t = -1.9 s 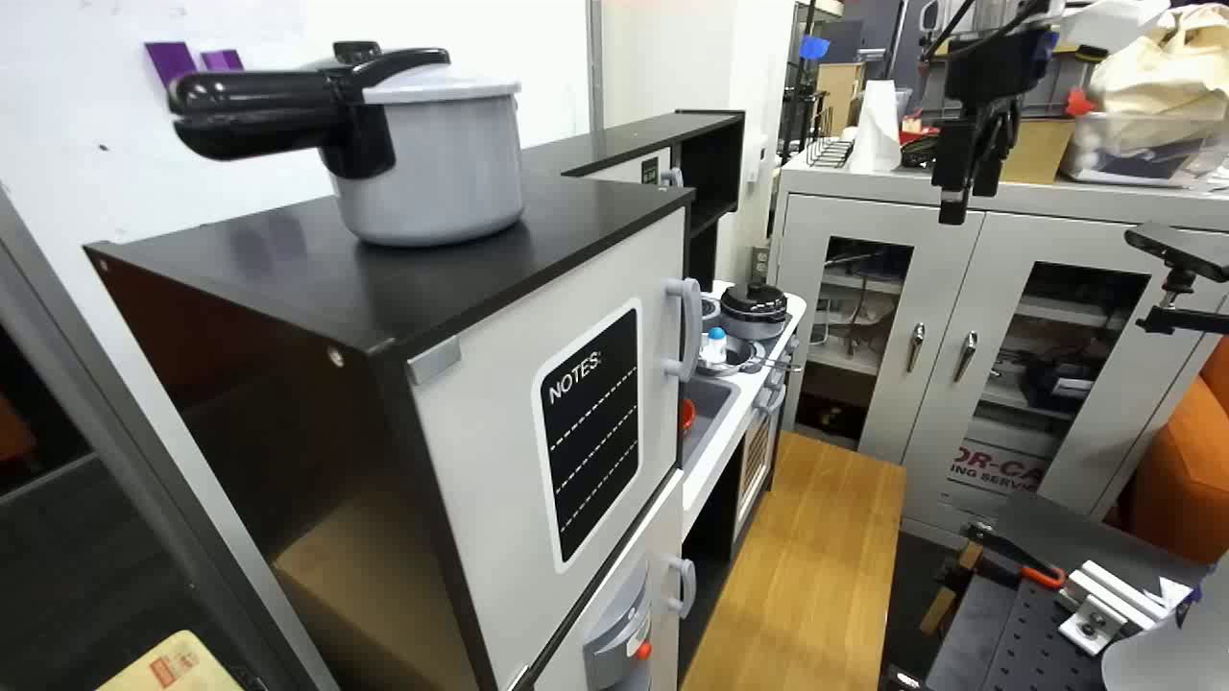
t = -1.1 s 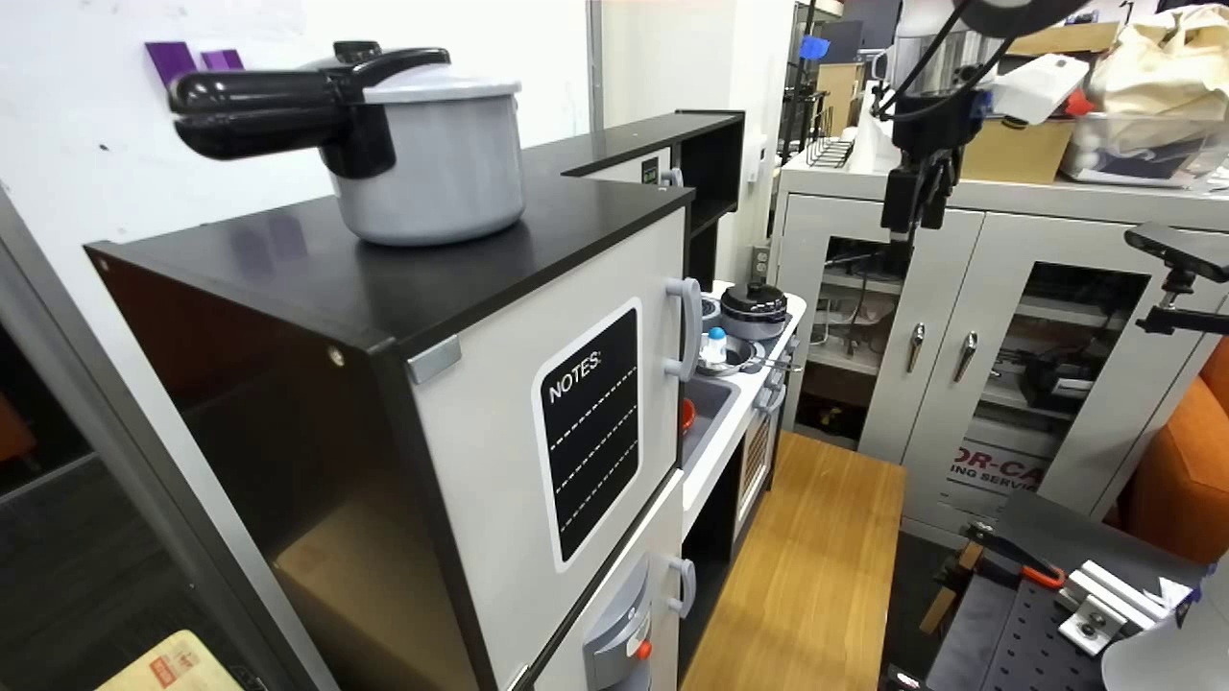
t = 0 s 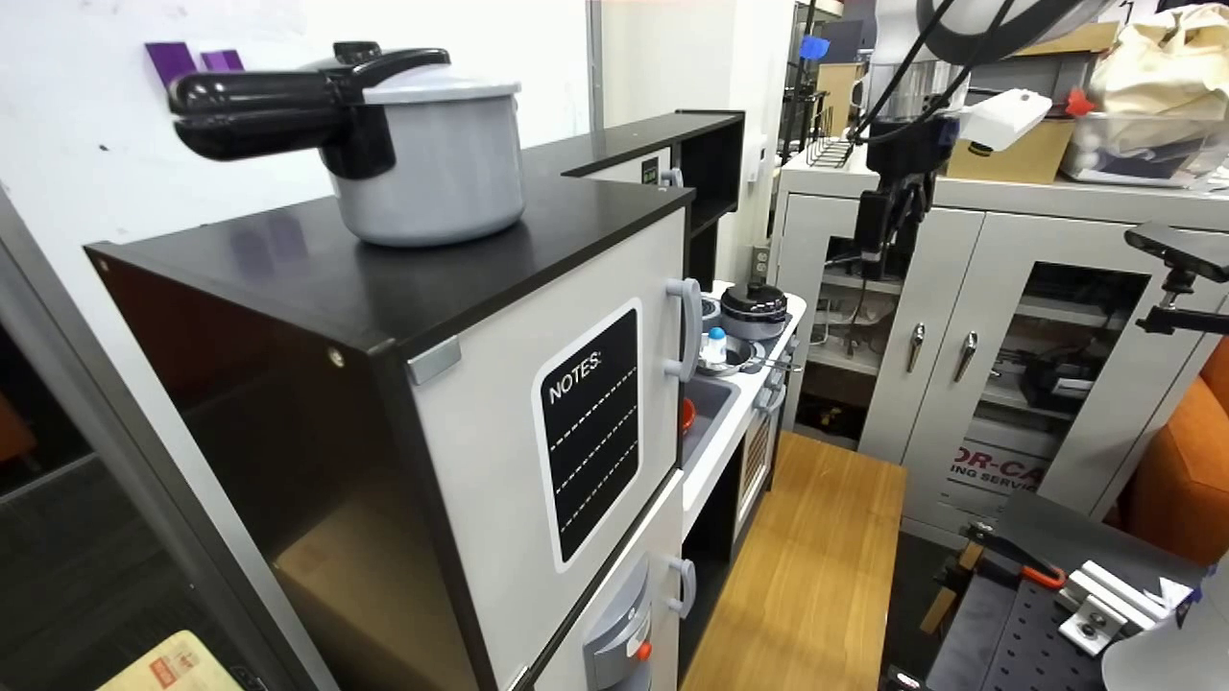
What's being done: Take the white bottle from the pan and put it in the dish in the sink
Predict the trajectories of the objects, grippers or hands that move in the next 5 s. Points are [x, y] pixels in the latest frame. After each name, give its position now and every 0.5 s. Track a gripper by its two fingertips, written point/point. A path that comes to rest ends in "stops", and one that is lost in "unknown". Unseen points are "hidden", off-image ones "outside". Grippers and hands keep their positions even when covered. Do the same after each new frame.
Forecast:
gripper: [902, 250]/[874, 277] [851, 255]/[825, 277] [812, 267]/[787, 290] [813, 268]/[787, 291] [795, 278]/[771, 303] [769, 294]/[745, 320] [761, 289]/[736, 315] [762, 289]/[738, 315] [764, 300]/[738, 324] [740, 308]/[713, 331] [738, 313]/[713, 337]

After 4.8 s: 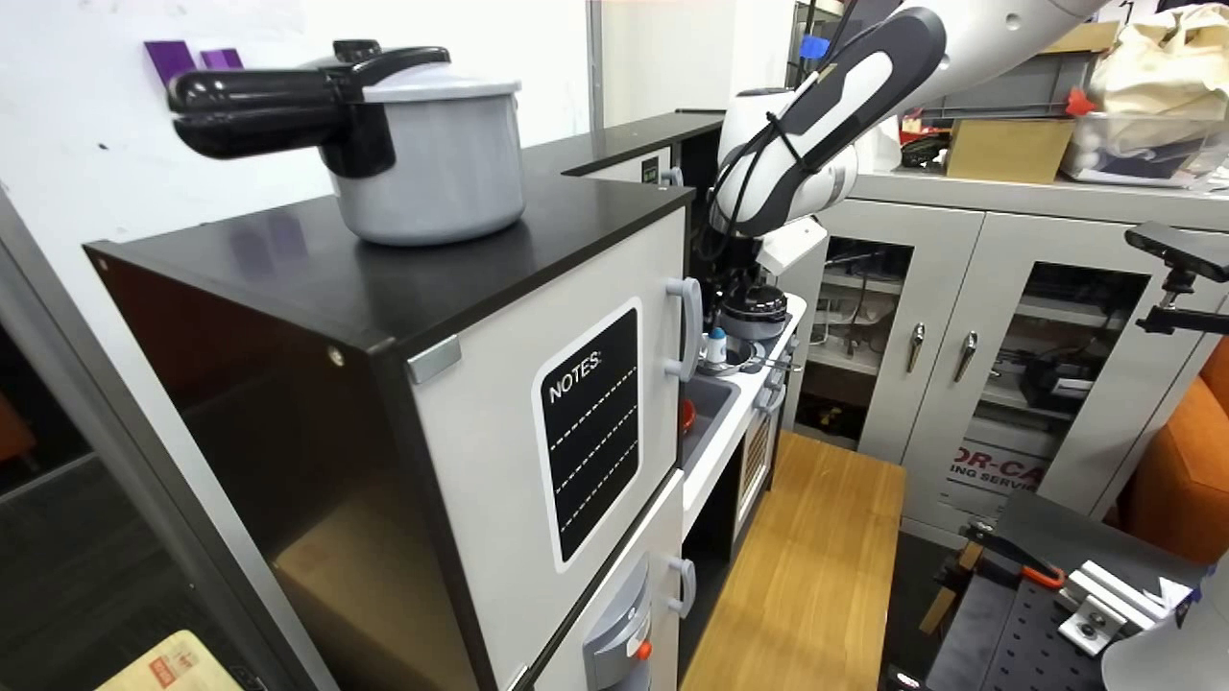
white bottle with blue cap: [714, 347] [714, 347] [714, 347] [714, 347] [715, 347] [715, 345] [716, 344] [710, 330] [700, 314] [696, 312] [695, 327]
gripper: [737, 307]/[710, 331] [742, 316]/[717, 342] [738, 323]/[714, 349] [733, 328]/[709, 354] [729, 330]/[709, 351] [725, 336]/[716, 346] [728, 336]/[720, 345] [717, 328]/[708, 337] [702, 313]/[693, 322] [703, 318]/[694, 328] [693, 339]/[686, 349]

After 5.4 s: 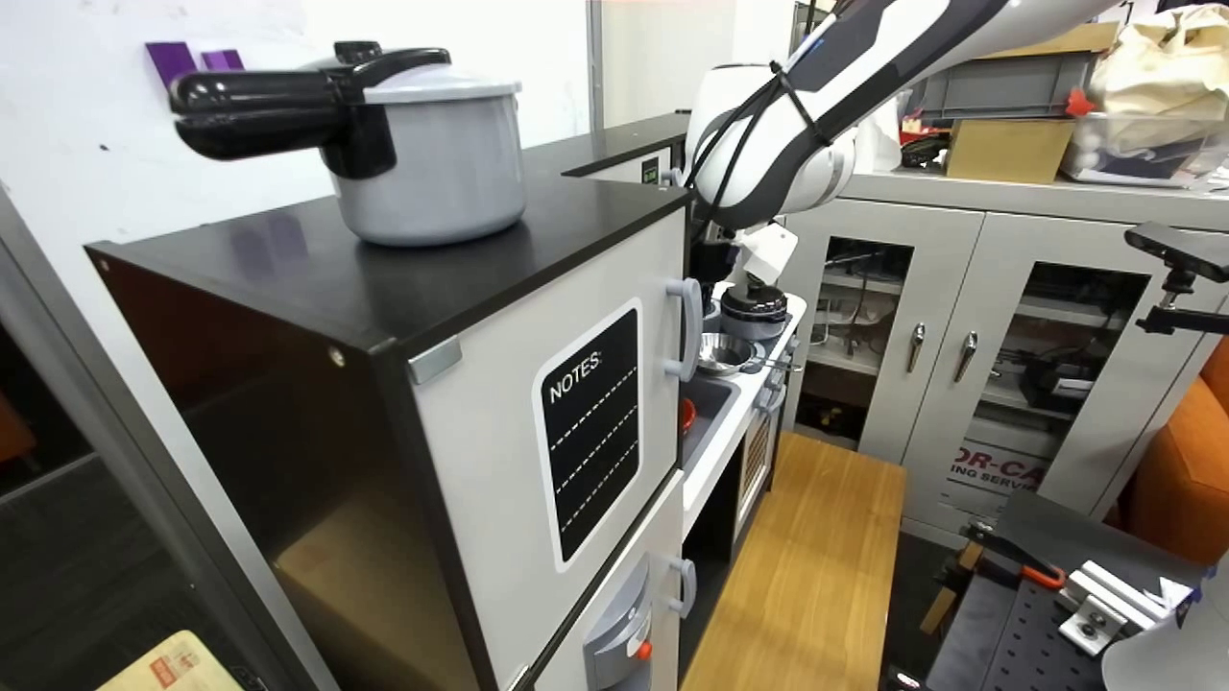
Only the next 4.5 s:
white bottle with blue cap: [689, 336] [697, 383] [692, 390] [685, 390] [684, 390] hidden hidden hidden hidden hidden
gripper: [685, 348]/[678, 359] [703, 372]/[696, 383] [701, 378]/[693, 388] [692, 378]/[683, 388] [691, 378]/[682, 388] [681, 389]/[671, 398] [686, 382]/[667, 401] [706, 361]/[683, 388] [777, 284]/[753, 307] [816, 277]/[791, 299]

